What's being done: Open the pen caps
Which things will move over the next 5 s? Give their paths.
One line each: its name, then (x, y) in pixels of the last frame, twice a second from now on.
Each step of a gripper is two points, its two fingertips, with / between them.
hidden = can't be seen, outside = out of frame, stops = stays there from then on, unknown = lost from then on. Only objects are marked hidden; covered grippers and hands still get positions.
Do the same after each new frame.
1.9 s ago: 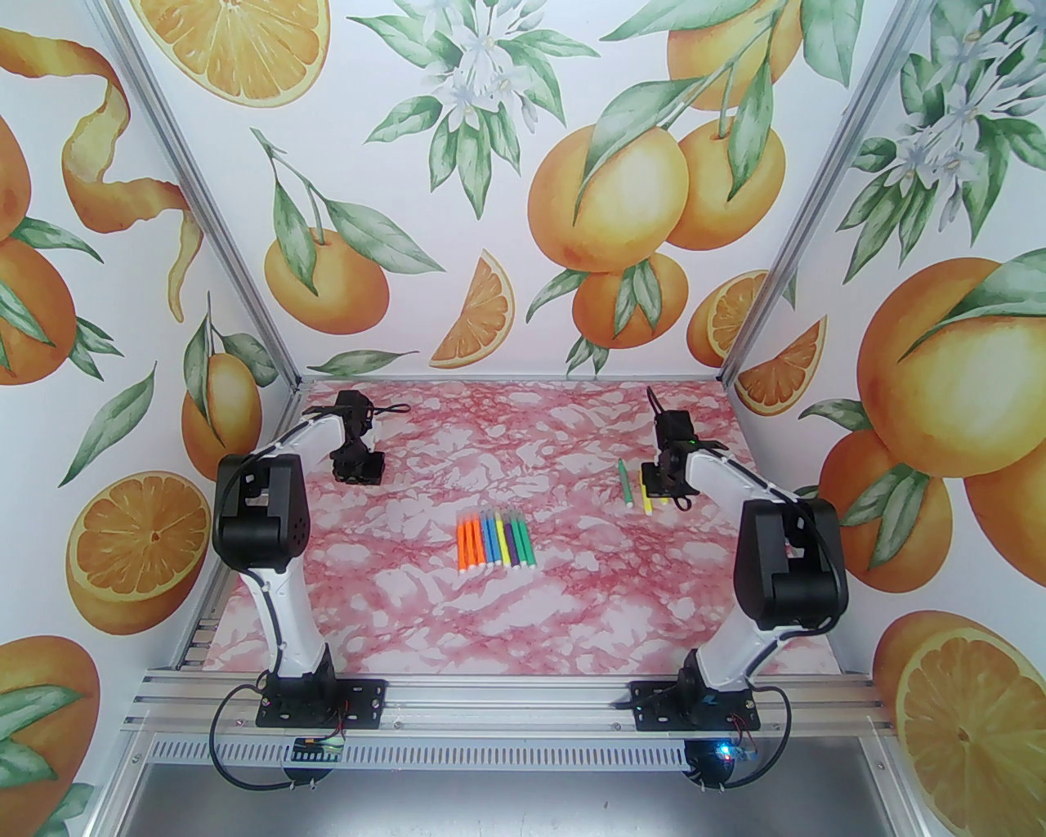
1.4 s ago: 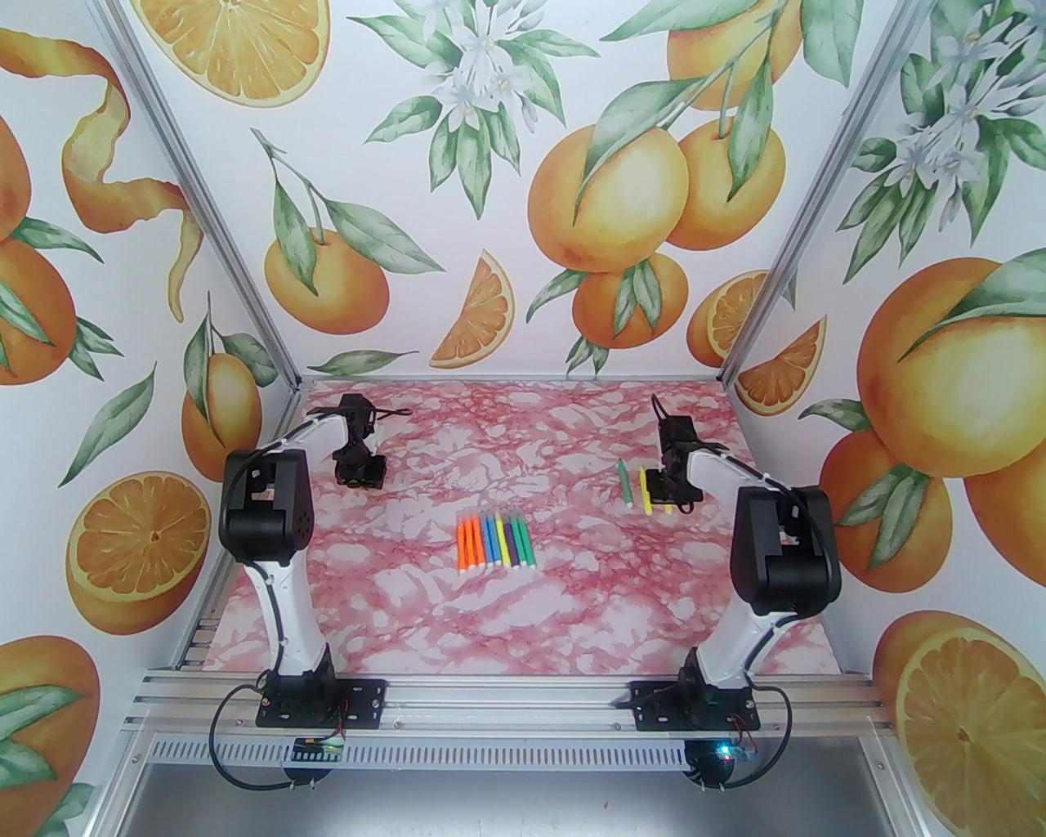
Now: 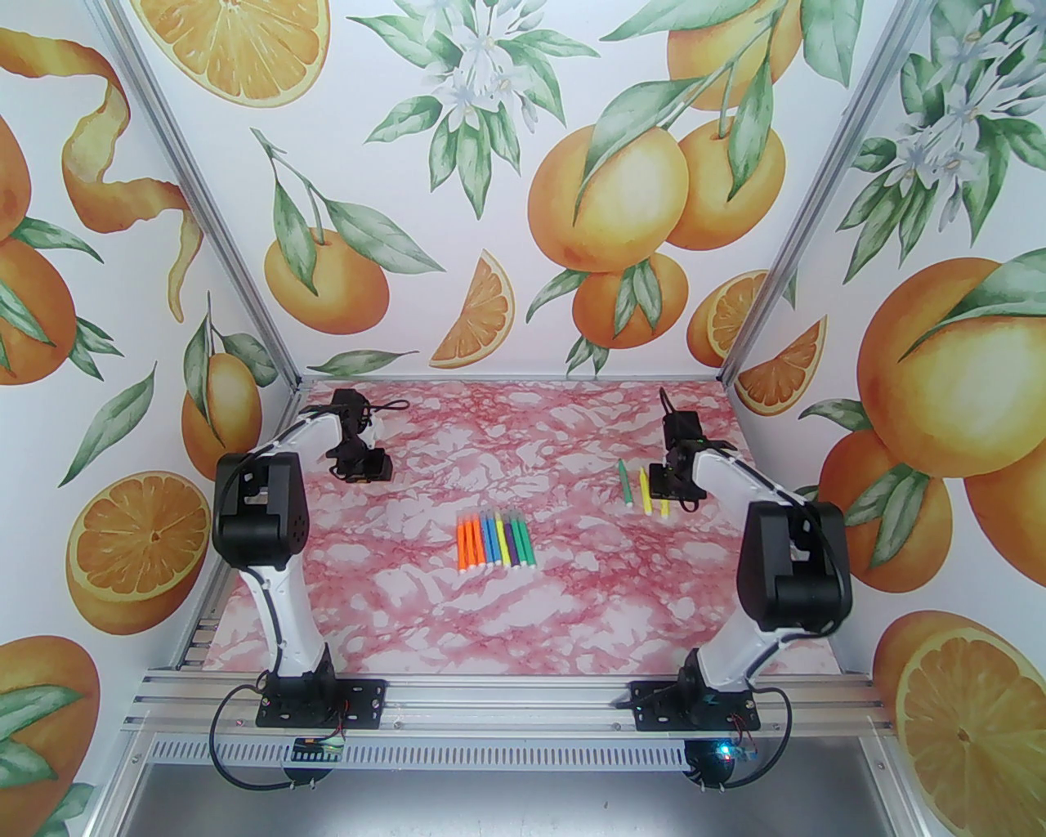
green pen: (526, 541) (526, 541) (526, 541) (526, 541) (526, 541) (530, 539) (533, 535) (531, 521) (514, 521) stops
left gripper: (360, 481)/(378, 477) (374, 464)/(381, 451) (418, 474)/(418, 459) (420, 472)/(418, 458) (420, 472)/(418, 458) (420, 476)/(418, 461) (426, 480)/(424, 465) (459, 483)/(456, 468) (485, 485)/(482, 471) (491, 483)/(489, 471) (498, 481)/(496, 471)
right gripper: (660, 495)/(677, 495) (601, 486)/(611, 481) (546, 535)/(554, 526) (526, 559)/(538, 554) (525, 557)/(538, 554) (530, 552)/(540, 549) (534, 544)/(542, 541) (531, 529)/(537, 526) (515, 528)/(521, 525) stops

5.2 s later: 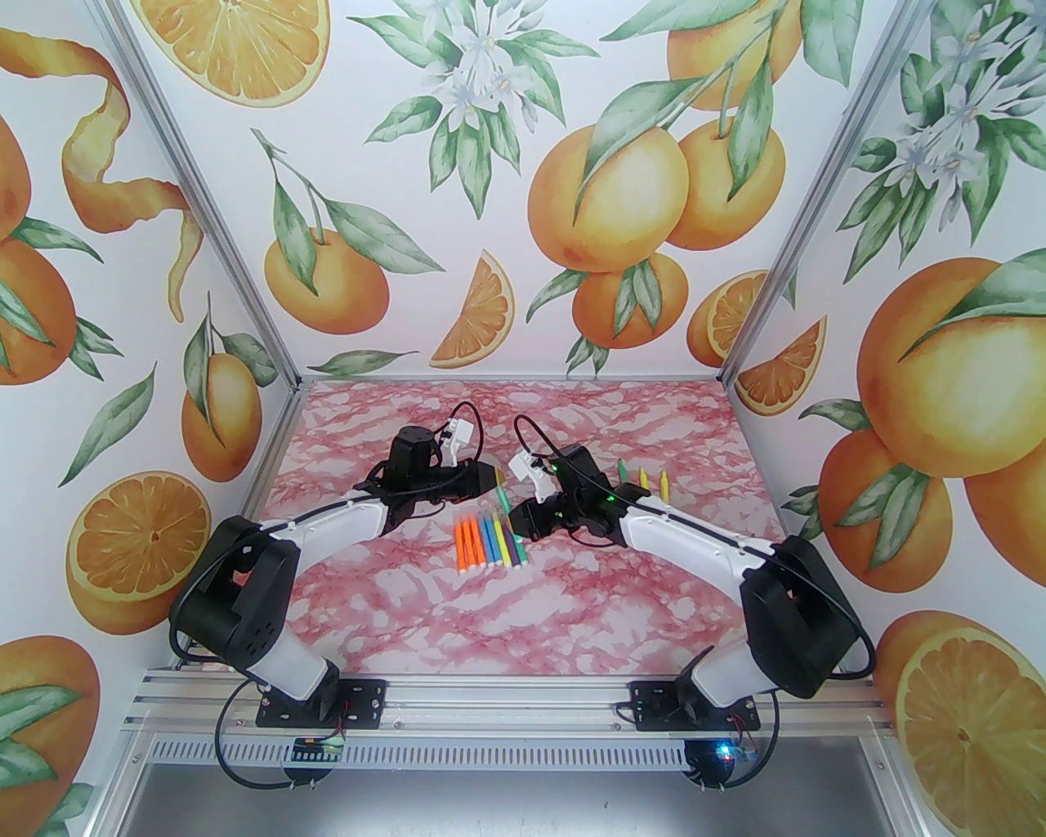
green pen: (510, 515) (510, 516) (515, 528) (534, 538) (571, 491) (599, 495) (610, 499) stops
left gripper: (500, 481)/(499, 471) (499, 477)/(497, 472) (479, 462)/(477, 457) (431, 436)/(430, 431) (400, 467)/(400, 462) (384, 500)/(387, 497) (378, 508)/(384, 506) (374, 510)/(391, 506) (386, 498)/(400, 490) (409, 481)/(411, 466) (412, 477)/(411, 462)
right gripper: (512, 526)/(518, 523) (511, 528)/(518, 525) (517, 540)/(524, 537) (536, 551)/(543, 547) (571, 510)/(579, 508) (598, 509)/(606, 508) (607, 512)/(617, 510) (603, 512)/(619, 510) (583, 512)/(599, 508) (530, 535)/(541, 529) (516, 548)/(529, 544)

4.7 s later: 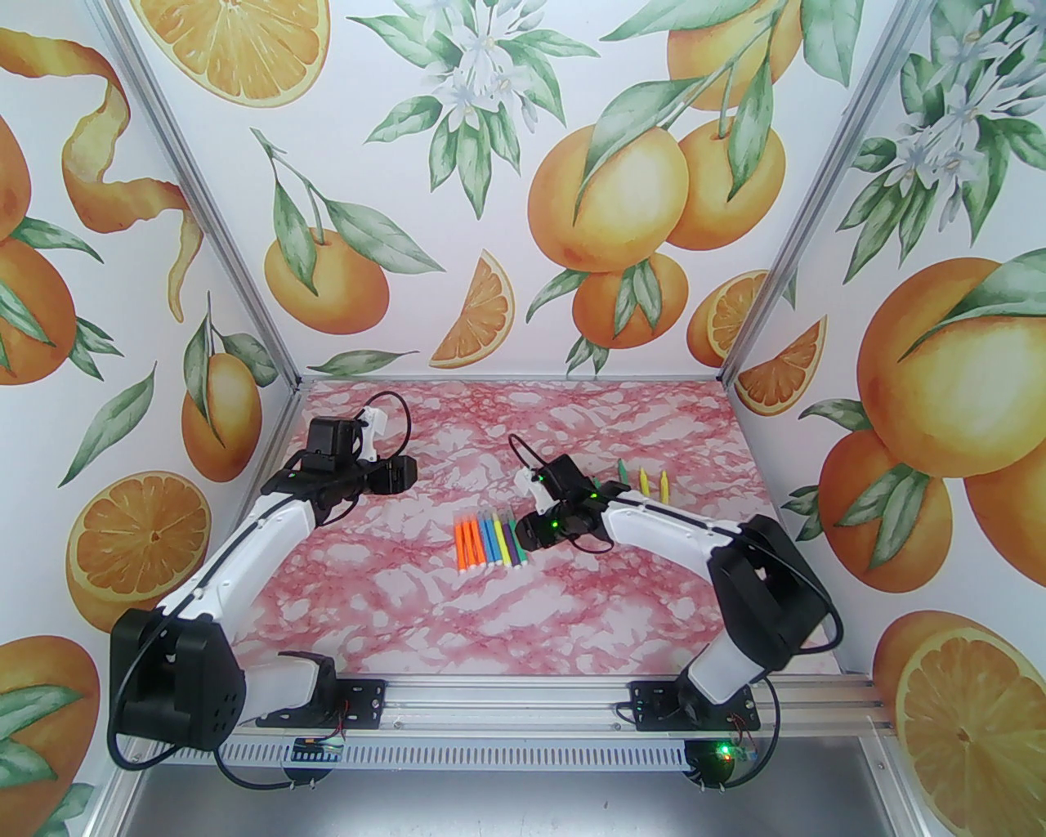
green pen: (518, 541) (518, 541) (521, 538) (528, 530) (524, 517) (512, 516) (509, 512) (507, 510) (508, 510) (512, 520) (534, 526)
left gripper: (412, 481)/(412, 466) (412, 474)/(410, 459) (412, 474)/(410, 459) (425, 478)/(422, 463) (458, 479)/(454, 465) (482, 480)/(479, 466) (492, 478)/(488, 465) (497, 476)/(493, 467) (498, 474)/(496, 469) (486, 461)/(484, 457) (434, 439)/(432, 434)
right gripper: (518, 543)/(529, 538) (515, 551)/(528, 548) (521, 549)/(531, 546) (528, 541)/(535, 538) (524, 526)/(530, 523) (513, 524)/(519, 521) (510, 522)/(516, 519) (508, 521)/(515, 518) (508, 521)/(515, 518) (513, 530)/(520, 527) (535, 536)/(541, 533)

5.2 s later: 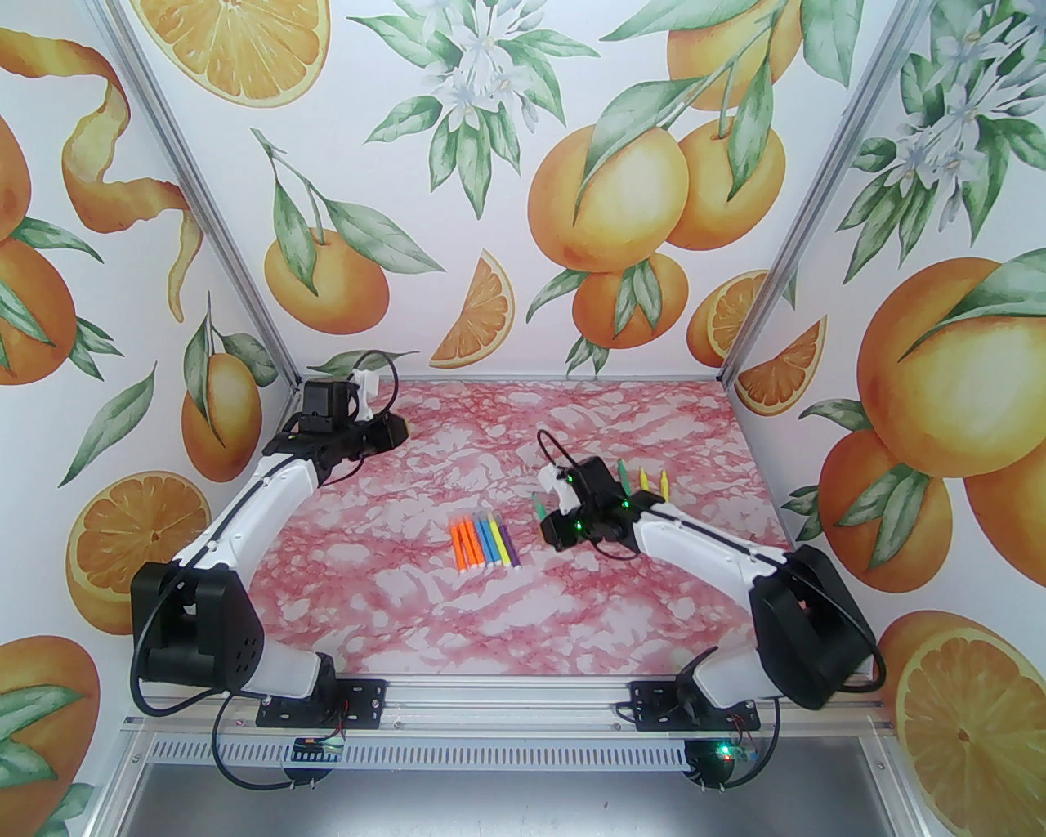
green pen: (547, 526) (573, 506) (585, 502) (588, 503) (588, 504) (588, 504) (588, 504) (588, 504) (588, 504) (588, 504) hidden
left gripper: (404, 430)/(402, 425) (372, 491)/(375, 488) (360, 518)/(363, 516) (358, 521)/(363, 520) (350, 523)/(368, 521) (374, 492)/(381, 479) (404, 482)/(402, 468) (407, 474)/(404, 459) (407, 474)/(404, 459) (410, 473)/(406, 458) (422, 477)/(418, 462)
right gripper: (547, 536)/(554, 533) (572, 517)/(580, 514) (583, 513)/(592, 510) (586, 513)/(595, 510) (582, 517)/(598, 513) (551, 518)/(562, 512) (507, 543)/(517, 536) (505, 549)/(518, 544) (510, 547)/(520, 542) (521, 543)/(529, 538) (521, 538)/(528, 533)

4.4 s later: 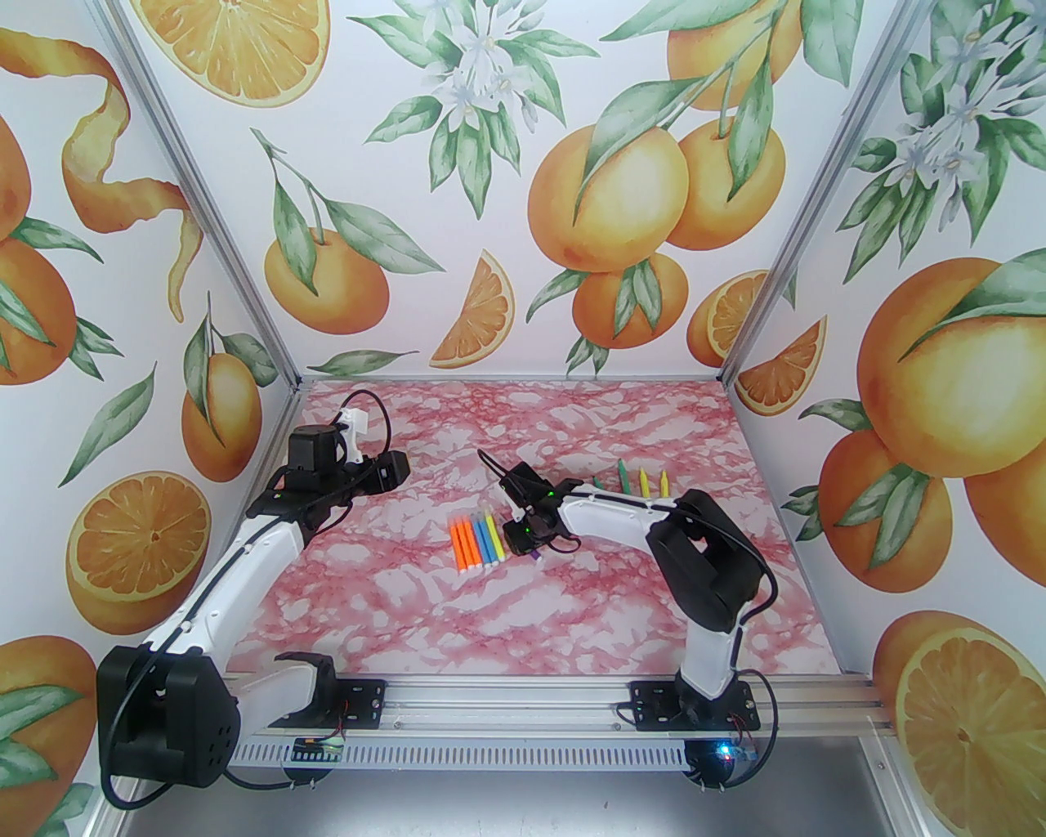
purple pen: (523, 536) (522, 531) (522, 527) (508, 519) (500, 515) (499, 512) (499, 510) (506, 520) (524, 536) (551, 505) (566, 512)
left gripper: (407, 472)/(404, 458) (420, 476)/(416, 461) (433, 479)/(428, 465) (462, 481)/(458, 466) (484, 483)/(479, 470) (490, 481)/(485, 469) (490, 478)/(487, 470) (477, 461)/(475, 456) (443, 439)/(442, 434) (415, 474)/(416, 469) (401, 503)/(404, 498)
right gripper: (521, 544)/(529, 539) (521, 539)/(528, 534) (520, 534)/(527, 529) (508, 525)/(514, 520) (501, 522)/(507, 518) (500, 520)/(507, 517) (500, 519)/(507, 516) (507, 530)/(513, 526) (525, 548)/(532, 543) (551, 520)/(559, 517) (566, 521)/(574, 518)

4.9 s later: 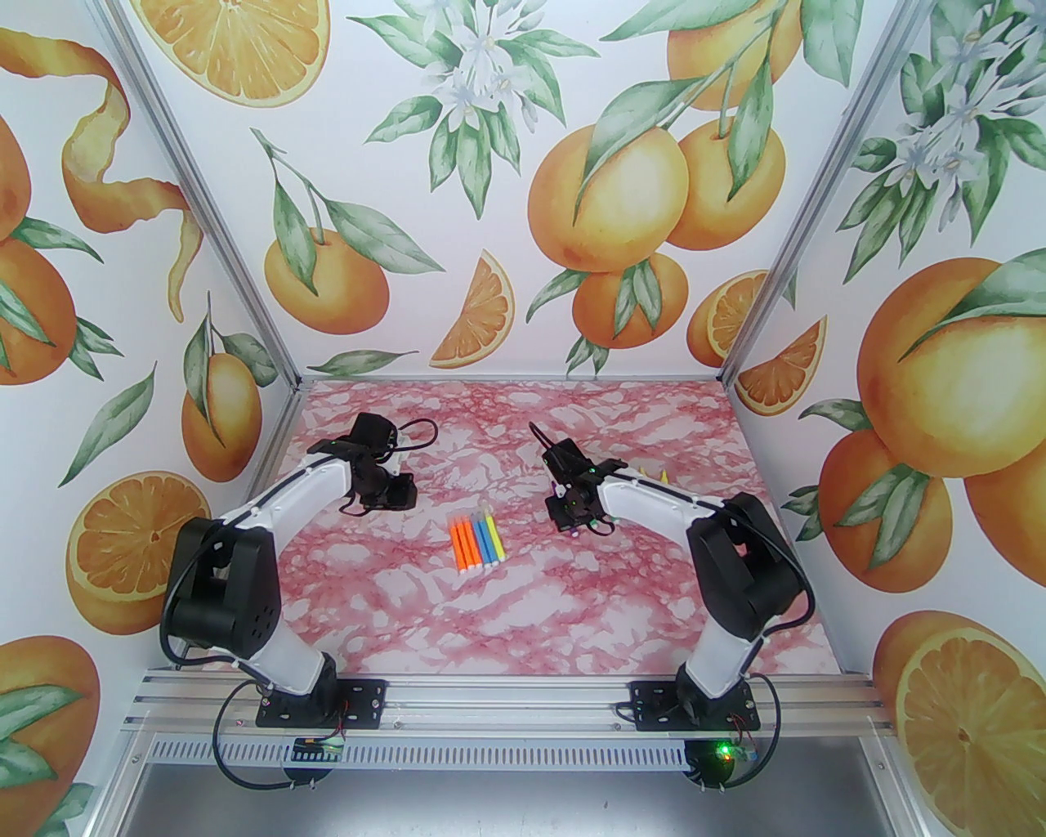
yellow pen: (495, 538) (495, 538) (495, 538) (495, 538) (495, 538) (495, 538) (495, 538) (498, 536) (504, 531) (521, 523) (504, 511)
left gripper: (402, 502)/(404, 497) (398, 509)/(405, 505) (394, 516)/(406, 512) (391, 523)/(407, 520) (403, 507)/(413, 496) (411, 496)/(415, 481) (409, 492)/(409, 477) (407, 488)/(405, 472) (407, 487)/(405, 471) (419, 482)/(414, 467) (455, 479)/(450, 465)
right gripper: (565, 521)/(574, 518) (568, 521)/(577, 518) (570, 521)/(581, 518) (572, 521)/(585, 518) (556, 516)/(568, 511) (522, 526)/(534, 520) (495, 541)/(507, 535) (495, 542)/(507, 537) (503, 538)/(512, 534) (519, 530)/(526, 525) (506, 520)/(513, 515)

